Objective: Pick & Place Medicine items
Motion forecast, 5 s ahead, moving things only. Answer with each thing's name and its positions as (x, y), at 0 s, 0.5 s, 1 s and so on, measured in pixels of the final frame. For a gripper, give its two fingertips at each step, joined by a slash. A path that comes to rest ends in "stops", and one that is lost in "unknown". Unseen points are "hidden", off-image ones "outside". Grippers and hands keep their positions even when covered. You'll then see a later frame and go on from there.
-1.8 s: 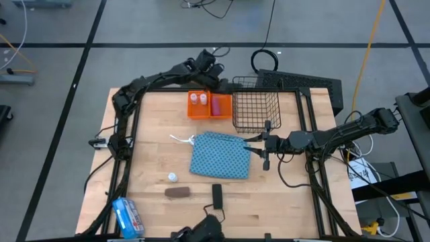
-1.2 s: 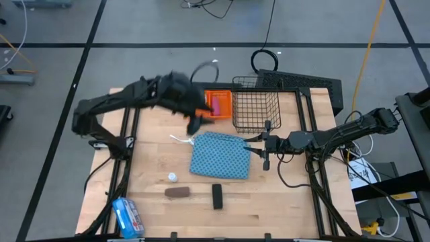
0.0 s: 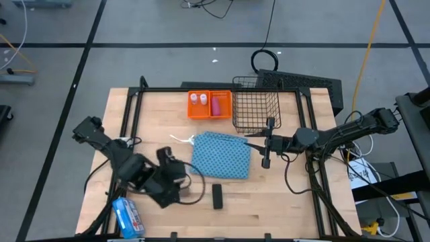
small white medicine bottle: hidden hidden (173, 177) (173, 177) (173, 177) (173, 177) hidden hidden hidden (183, 174) (185, 175)
robot's left gripper: (182, 165)/(185, 179) (183, 167)/(187, 180) (200, 184)/(196, 198) (176, 158)/(175, 170) (169, 154)/(170, 164) (167, 169)/(171, 178) (169, 170)/(174, 178) (172, 164)/(174, 174) (173, 160)/(169, 170) (182, 165)/(178, 175) (187, 167)/(184, 177)

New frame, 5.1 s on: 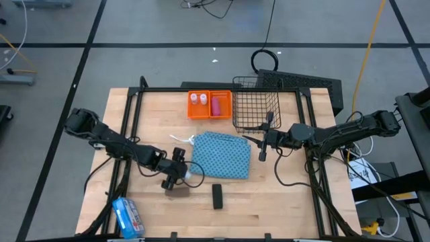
small white medicine bottle: (185, 175) (188, 177) (197, 164) (210, 149) (215, 148) (220, 147) (228, 148) (238, 152) (239, 155) (231, 156) (228, 157)
robot's left gripper: (187, 167)/(184, 177) (187, 172)/(185, 181) (199, 163)/(199, 169) (221, 143)/(222, 150) (224, 143)/(225, 150) (224, 143)/(225, 151) (223, 146)/(223, 154) (218, 139)/(220, 150) (218, 131)/(220, 141) (218, 136)/(220, 145) (218, 138)/(220, 147)
robot's right gripper: (243, 134)/(244, 129) (243, 134)/(244, 129) (243, 135)/(244, 129) (237, 140)/(238, 134) (227, 150)/(226, 136) (220, 150)/(219, 142) (219, 149)/(218, 143) (233, 151)/(233, 145) (237, 157)/(238, 152) (225, 159)/(226, 154) (225, 162)/(227, 151)

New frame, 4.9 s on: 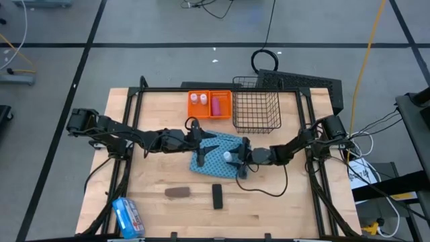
small white medicine bottle: (228, 157) (228, 157) (228, 157) (228, 157) (228, 157) (228, 157) (228, 157) (228, 157) (228, 157) hidden (199, 112)
robot's left gripper: (217, 136)/(220, 146) (219, 145)/(220, 155) (227, 152)/(227, 162) (229, 153)/(230, 162) (230, 155)/(230, 164) (227, 147)/(228, 157) (228, 151)/(227, 160) (228, 150)/(228, 162) (229, 152)/(229, 162) (230, 152)/(229, 158) (207, 119)/(208, 126)

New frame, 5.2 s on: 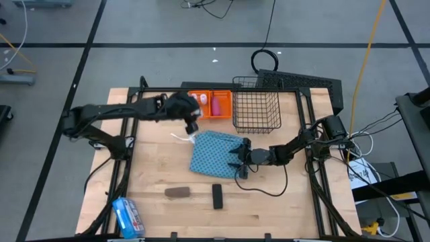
small white medicine bottle: (199, 112) (194, 105) hidden hidden hidden (193, 112) (193, 112) (193, 112) (193, 112) (193, 112) hidden
brown bottle: (177, 192) (177, 192) (177, 192) (177, 192) (177, 192) (177, 192) (177, 192) (177, 192) (181, 188) (193, 174) hidden
robot's left gripper: (198, 109)/(201, 114) (193, 102)/(197, 106) (194, 108)/(198, 111) (193, 107)/(198, 113) (192, 100)/(197, 107) (182, 122)/(184, 131) (179, 170)/(179, 180) (176, 187)/(177, 197) (180, 189)/(180, 198) (194, 177)/(195, 180) (216, 147)/(217, 149)

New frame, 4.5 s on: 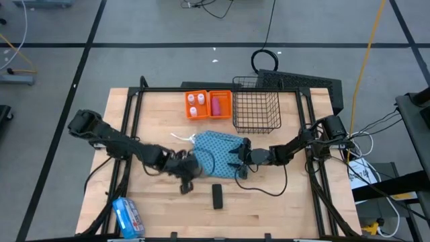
robot's left gripper: (196, 174)/(197, 177) (217, 144)/(218, 147) (216, 107)/(218, 108) (224, 99)/(226, 100) (225, 100)/(227, 101) (224, 100)/(227, 101) (222, 100)/(229, 101) (222, 100)/(229, 101) (226, 95)/(232, 98) (228, 98)/(234, 104) (221, 102)/(227, 108)

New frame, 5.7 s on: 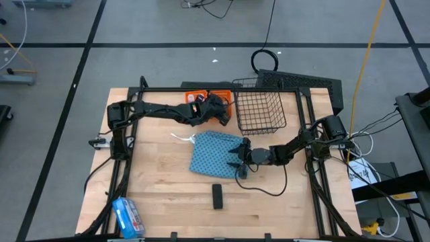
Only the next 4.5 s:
robot's left gripper: (217, 102)/(224, 108) (218, 103)/(226, 108) (218, 102)/(225, 107) (220, 99)/(227, 105) (216, 95)/(223, 102) (205, 85)/(213, 90) (209, 89)/(216, 93) (214, 94)/(221, 99) (209, 86)/(216, 91) (213, 90)/(220, 95)

